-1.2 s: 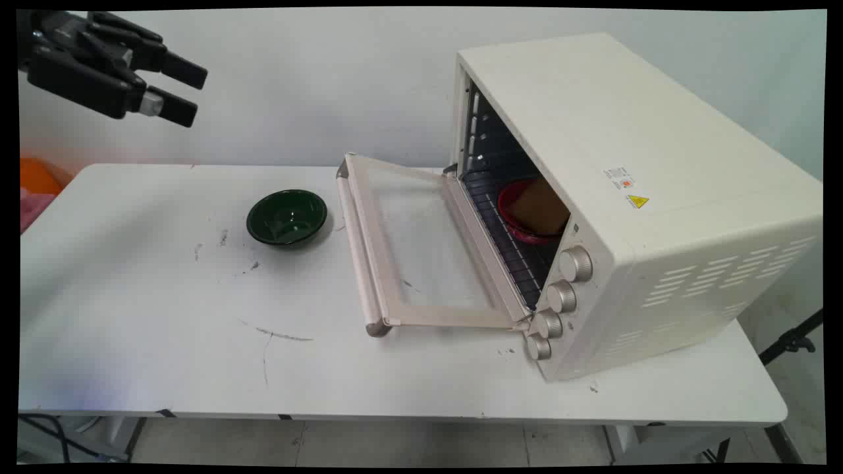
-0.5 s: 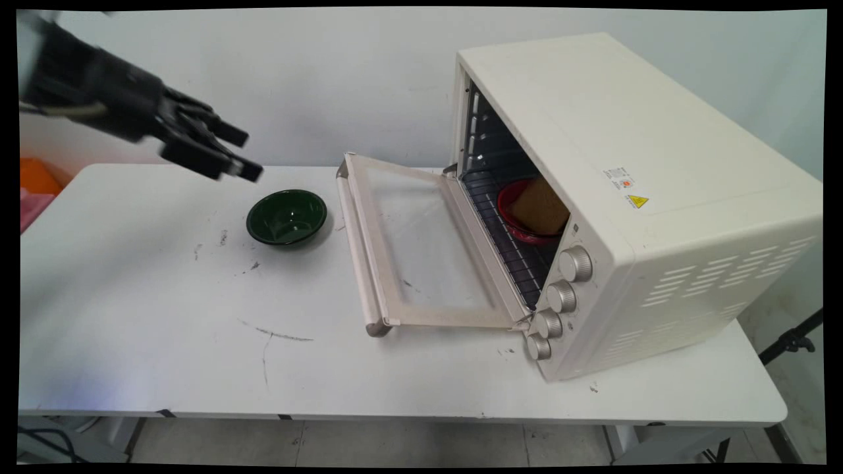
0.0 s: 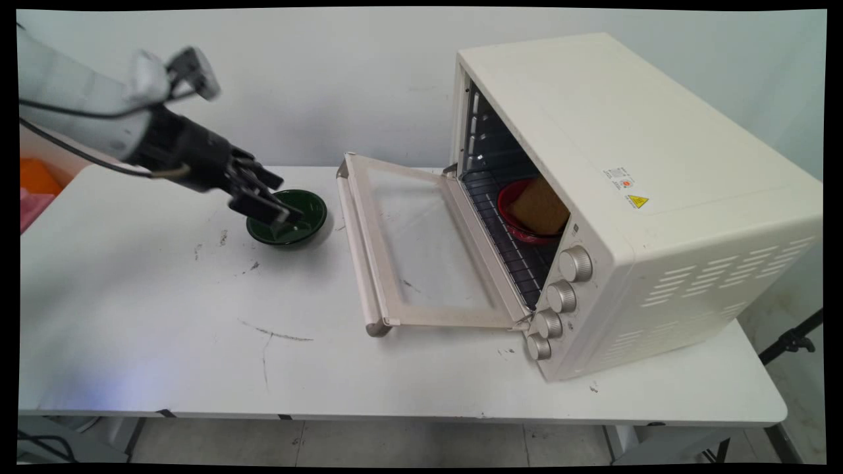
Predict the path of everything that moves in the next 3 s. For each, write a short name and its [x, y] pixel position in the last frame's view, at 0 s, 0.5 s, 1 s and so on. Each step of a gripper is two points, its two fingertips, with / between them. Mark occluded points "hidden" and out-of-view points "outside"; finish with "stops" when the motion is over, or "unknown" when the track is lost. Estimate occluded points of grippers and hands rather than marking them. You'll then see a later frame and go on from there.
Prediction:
glass oven door with handle: [420, 244] [420, 244] [420, 244] [420, 244] [425, 234] [433, 222] [446, 210]
black robot gripper: [298, 219]/[281, 183] [327, 242]/[314, 213] [350, 258]/[344, 240] [361, 254]/[359, 246] [375, 240]/[372, 234] [391, 224]/[390, 217] [410, 198]/[407, 192]

